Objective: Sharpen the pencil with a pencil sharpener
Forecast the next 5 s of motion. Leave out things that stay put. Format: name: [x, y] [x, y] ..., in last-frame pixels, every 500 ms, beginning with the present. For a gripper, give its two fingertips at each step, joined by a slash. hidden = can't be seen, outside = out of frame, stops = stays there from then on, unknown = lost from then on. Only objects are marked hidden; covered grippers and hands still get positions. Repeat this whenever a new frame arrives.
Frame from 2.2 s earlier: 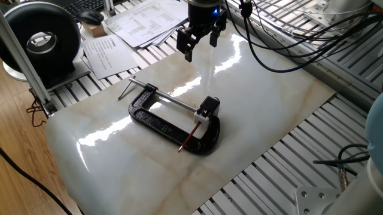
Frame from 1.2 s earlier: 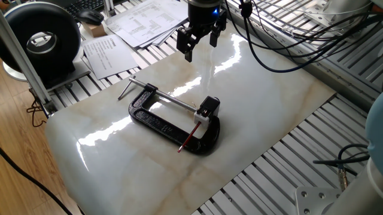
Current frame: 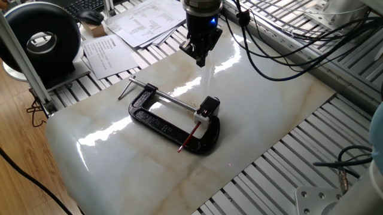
gripper: [201, 65]/[201, 65] [198, 68]/[198, 67] [198, 68]/[198, 68] [197, 71]/[203, 63] [207, 70]/[210, 62] [213, 74]/[212, 65] [220, 75]/[214, 65] [216, 77]/[207, 67] [220, 75]/[210, 66] [226, 74]/[215, 66] [228, 68]/[224, 64]

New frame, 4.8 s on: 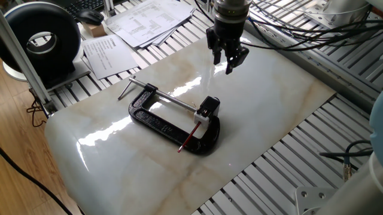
gripper: [229, 73]/[217, 64] [227, 66]/[223, 62] [221, 69]/[213, 62] [219, 77]/[209, 68] [220, 85]/[210, 77] [215, 90]/[206, 84] [215, 92]/[206, 85] [216, 93]/[205, 85] [218, 94]/[207, 87] [225, 98]/[214, 92] [222, 104]/[211, 97]

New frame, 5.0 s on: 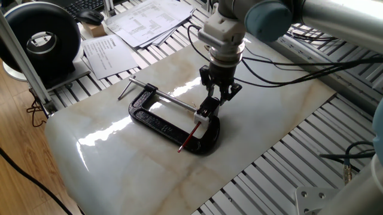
gripper: [221, 105]/[210, 98] [219, 108]/[208, 100] [223, 102]/[213, 96] [223, 99]/[213, 94] [220, 102]/[210, 96] [216, 104]/[208, 100] [211, 101]/[211, 101] [212, 94]/[212, 94] [217, 93]/[217, 93] [223, 94]/[223, 93] [224, 97]/[224, 97]

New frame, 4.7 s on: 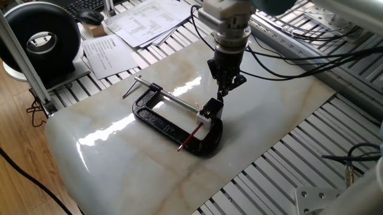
gripper: [223, 96]/[223, 96] [226, 96]/[226, 96] [225, 97]/[225, 96] [224, 101]/[224, 101] [227, 102]/[227, 102] [230, 102]/[230, 102] [231, 103]/[231, 103] [235, 103]/[235, 103] [234, 106]/[234, 106] [231, 111]/[231, 111] [229, 114]/[229, 114]

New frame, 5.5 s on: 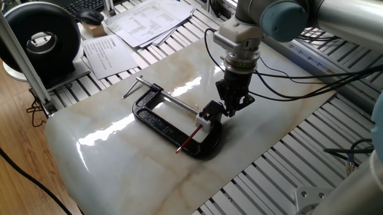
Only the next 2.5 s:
black C-clamp: [175, 121] [172, 118] [171, 116] stops
black and white pencil sharpener: [211, 115] [207, 113] [206, 110] stops
red pencil: [189, 139] [186, 137] [185, 135] stops
gripper: [228, 113]/[228, 113] [225, 112]/[225, 112] [223, 109]/[223, 109] [228, 108]/[214, 98] [230, 100]/[220, 94] [233, 90]/[233, 89]

